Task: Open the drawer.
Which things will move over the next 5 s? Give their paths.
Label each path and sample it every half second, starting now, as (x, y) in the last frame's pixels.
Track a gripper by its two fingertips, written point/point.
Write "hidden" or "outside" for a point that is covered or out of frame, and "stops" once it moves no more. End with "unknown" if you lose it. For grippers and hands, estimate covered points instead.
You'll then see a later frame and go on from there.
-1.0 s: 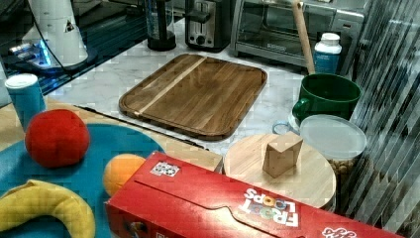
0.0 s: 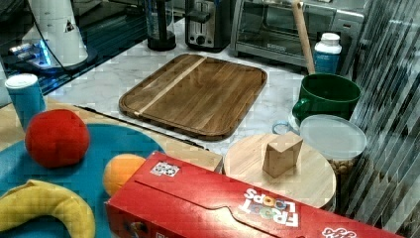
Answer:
black robot gripper: outside outside (157, 56)/(184, 44) (141, 66)/(171, 51) (125, 75)/(158, 58) (135, 90)/(164, 72) (145, 106)/(170, 87) (136, 118)/(162, 100) (126, 131)/(154, 112) (136, 135)/(163, 116) (132, 136)/(165, 121)

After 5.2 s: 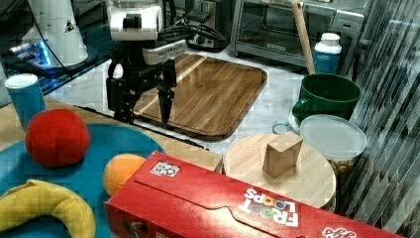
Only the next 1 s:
black robot gripper: (129, 136)/(165, 122) (136, 134)/(173, 121) (140, 132)/(178, 120)

